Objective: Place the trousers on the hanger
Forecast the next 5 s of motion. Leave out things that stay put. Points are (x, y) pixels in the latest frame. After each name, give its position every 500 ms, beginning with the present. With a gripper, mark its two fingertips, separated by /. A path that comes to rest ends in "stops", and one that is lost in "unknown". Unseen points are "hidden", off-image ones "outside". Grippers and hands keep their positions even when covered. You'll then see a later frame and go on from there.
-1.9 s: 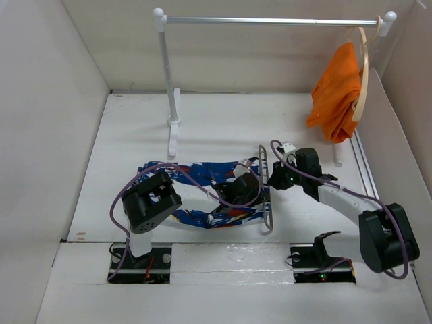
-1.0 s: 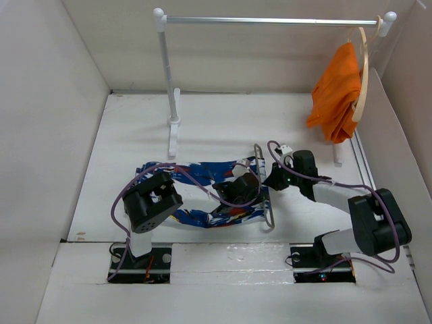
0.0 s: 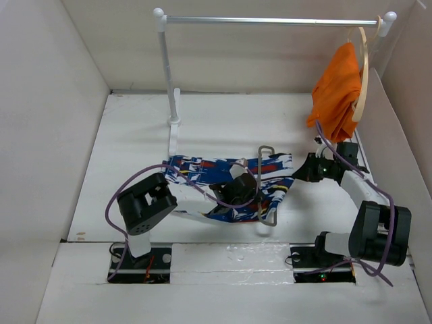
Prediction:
blue patterned trousers: (229, 187) (229, 188) (229, 188) (235, 186) (240, 186) (239, 187) (234, 190) (230, 191) (234, 190) (243, 189) (250, 192)
grey hanger: (265, 186) (267, 188) (268, 188) (270, 184) (259, 186) (249, 187) (241, 188) (237, 188) (238, 189) (244, 190) (248, 194)
robot's left gripper: (262, 196)/(264, 196) (265, 199)/(267, 199) (267, 199)/(269, 198) (268, 195)/(270, 194) (254, 196)/(256, 196) (243, 197)/(246, 197) (236, 199)/(238, 199) (232, 200)/(235, 200) (232, 200)/(234, 200) (239, 202)/(242, 201) (242, 204)/(244, 204)
robot's right gripper: (294, 174)/(294, 174) (286, 198)/(297, 194) (274, 204)/(283, 199) (282, 190)/(282, 190) (298, 183)/(298, 183) (302, 178)/(302, 178) (300, 189)/(300, 189) (286, 180)/(300, 178) (275, 171)/(275, 171) (299, 177)/(299, 177) (308, 184)/(308, 184)

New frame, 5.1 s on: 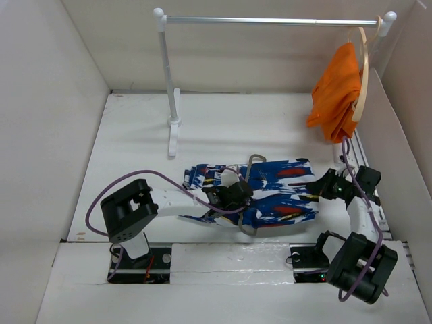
blue patterned trousers: (252, 193) (251, 194) (239, 191) (238, 186) (243, 189) (243, 190) (245, 192) (247, 192) (248, 192) (247, 190) (243, 185)
grey hanger: (249, 194) (251, 193) (248, 186) (252, 177) (262, 182) (262, 184) (261, 184) (264, 184) (266, 184) (264, 181) (259, 174)
robot's left gripper: (242, 204)/(244, 204) (247, 202)/(249, 201) (244, 190)/(247, 190) (252, 176)/(255, 176) (257, 181)/(260, 181) (258, 182)/(261, 182) (252, 179)/(261, 177) (260, 178)/(268, 177) (265, 181)/(268, 181) (264, 180)/(267, 179) (260, 176)/(263, 176)
robot's right gripper: (309, 186)/(309, 186) (309, 191)/(309, 191) (301, 173)/(313, 173) (267, 190)/(272, 185) (241, 212)/(250, 201) (246, 214)/(257, 208) (252, 211)/(252, 211) (254, 213)/(254, 213) (254, 221)/(265, 213) (244, 209)/(258, 203) (244, 201)/(248, 200)

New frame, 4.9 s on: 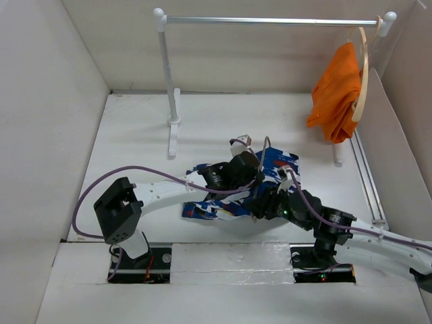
blue patterned trousers: (244, 186) (237, 181) (255, 135) (251, 113) (252, 120) (270, 95) (309, 73) (302, 70) (297, 93) (298, 77) (298, 87)
grey hanger: (261, 177) (253, 167) (257, 124) (255, 101) (247, 108) (274, 78) (315, 53) (300, 56) (303, 64) stops
robot's left gripper: (262, 177)/(264, 176) (256, 167)/(259, 167) (259, 123)/(269, 122) (257, 100)/(271, 99) (237, 85)/(259, 83) (221, 98)/(241, 96) (209, 123)/(227, 121) (205, 144)/(225, 143) (204, 147)/(225, 145) (206, 142)/(232, 139) (201, 161)/(224, 157)
robot's right gripper: (245, 202)/(251, 200) (239, 194)/(242, 193) (232, 155)/(234, 154) (237, 133)/(238, 133) (240, 133)/(241, 133) (261, 101)/(262, 102) (286, 60)/(287, 62) (284, 63)/(286, 66) (287, 59)/(295, 64) (305, 72)/(325, 72) (296, 147)/(318, 134)

